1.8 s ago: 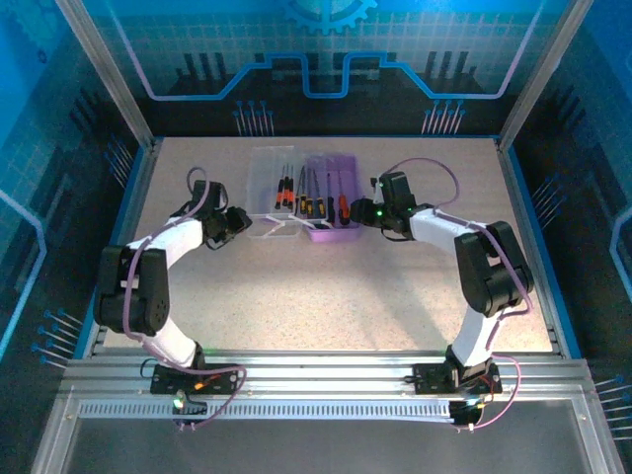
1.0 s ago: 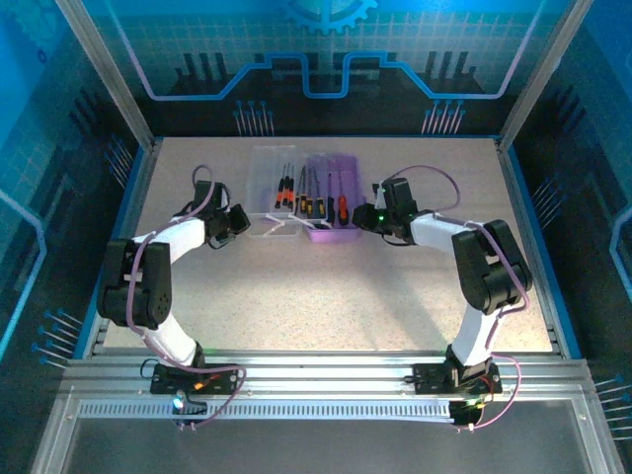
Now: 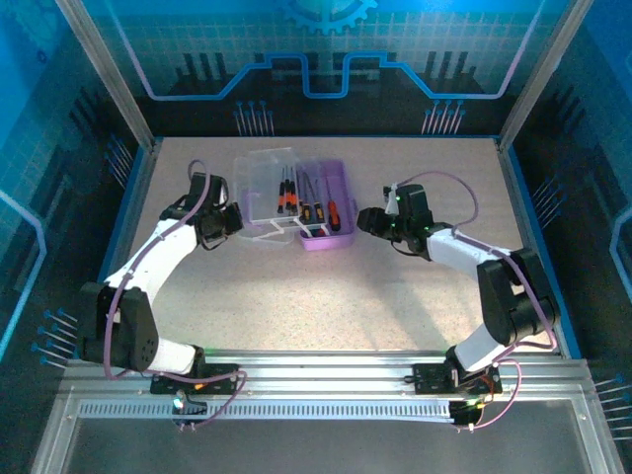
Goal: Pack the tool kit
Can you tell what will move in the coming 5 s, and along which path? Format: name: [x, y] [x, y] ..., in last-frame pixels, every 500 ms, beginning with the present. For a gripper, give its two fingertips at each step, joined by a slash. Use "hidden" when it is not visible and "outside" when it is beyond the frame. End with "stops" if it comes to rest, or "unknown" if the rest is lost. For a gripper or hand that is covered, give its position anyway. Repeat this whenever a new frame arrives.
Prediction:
purple toolbox with clear lid: [294, 199] [291, 202] [287, 205] [293, 207] [297, 209] [301, 213] [302, 214] [302, 214] [301, 214] [297, 220] [291, 226]
robot's left gripper: [234, 223]/[235, 223] [233, 221]/[233, 220] [236, 214]/[236, 214] [268, 208]/[269, 208] [292, 213]/[293, 213] [307, 215]/[324, 216] [263, 193]/[299, 193] [267, 202]/[301, 203] [276, 207]/[302, 208] [263, 228]/[287, 226] [260, 232]/[284, 229]
robot's right gripper: [359, 219]/[368, 222] [361, 225]/[371, 229] [343, 236]/[353, 238] [337, 238]/[346, 241] [336, 244]/[345, 246] [337, 244]/[346, 247] [338, 242]/[350, 245] [337, 243]/[354, 247] [338, 242]/[356, 245] [342, 236]/[358, 241] [330, 237]/[342, 244]

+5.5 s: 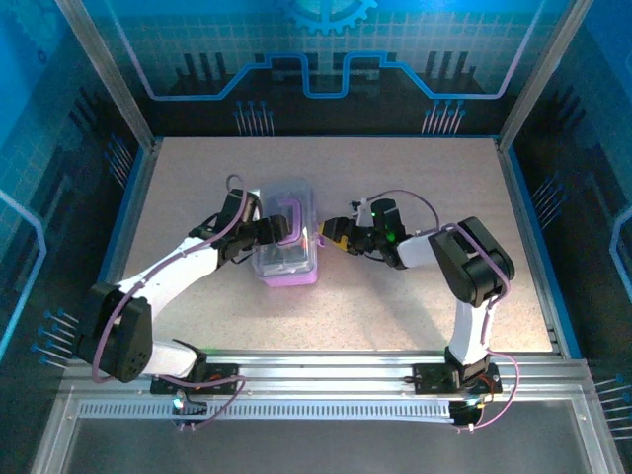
robot's right gripper: [319, 231]/[331, 239] [314, 229]/[324, 240] [311, 225]/[319, 236] [312, 228]/[321, 241] [310, 228]/[318, 241] [310, 230]/[318, 243] [310, 227]/[316, 241] [316, 227]/[321, 240] [315, 217]/[320, 227] [310, 221]/[316, 229] [312, 225]/[317, 231]

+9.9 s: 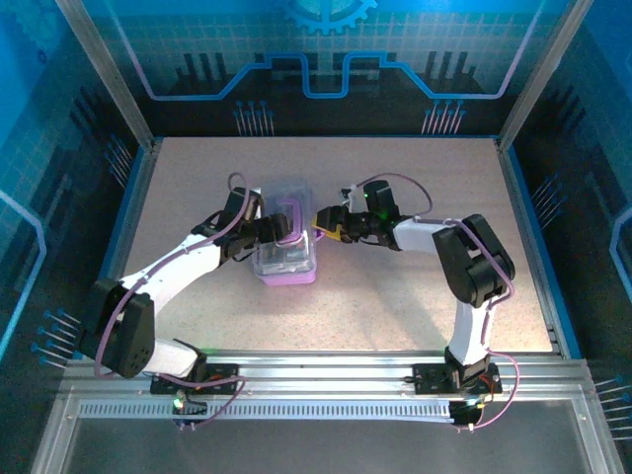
robot's right gripper: [313, 223]/[322, 231] [313, 215]/[320, 222] [341, 214]/[345, 219] [327, 230]/[331, 234] [322, 230]/[327, 235] [320, 226]/[324, 233] [318, 215]/[320, 225] [318, 218]/[321, 227] [317, 223]/[320, 234] stops

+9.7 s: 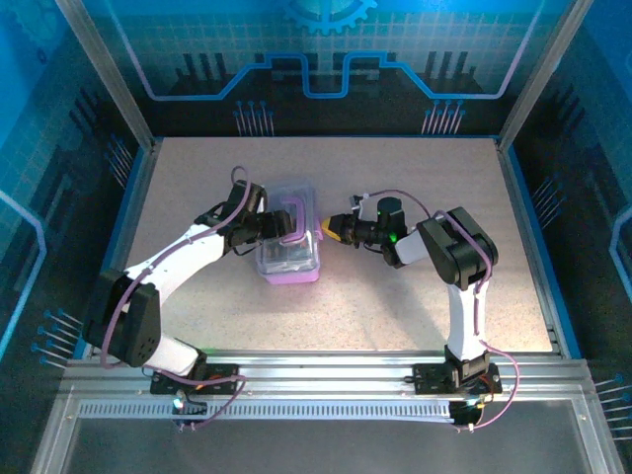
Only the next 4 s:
purple toolbox with clear lid: [289, 232] [291, 229] [322, 220] [340, 216] stops
robot's left gripper: [263, 233]/[286, 229] [266, 230]/[289, 227] [306, 212]/[328, 209] [313, 217]/[344, 214] [267, 186]/[303, 188] [210, 236]/[247, 237] [198, 231]/[233, 229] [201, 221]/[235, 219] [201, 221]/[235, 219]
robot's right gripper: [322, 227]/[323, 229] [320, 228]/[320, 229] [362, 214]/[365, 218] [374, 204]/[379, 208] [385, 174]/[409, 185] [386, 218]/[416, 211] [393, 218]/[425, 204] [404, 226]/[436, 219] [405, 221]/[437, 215]

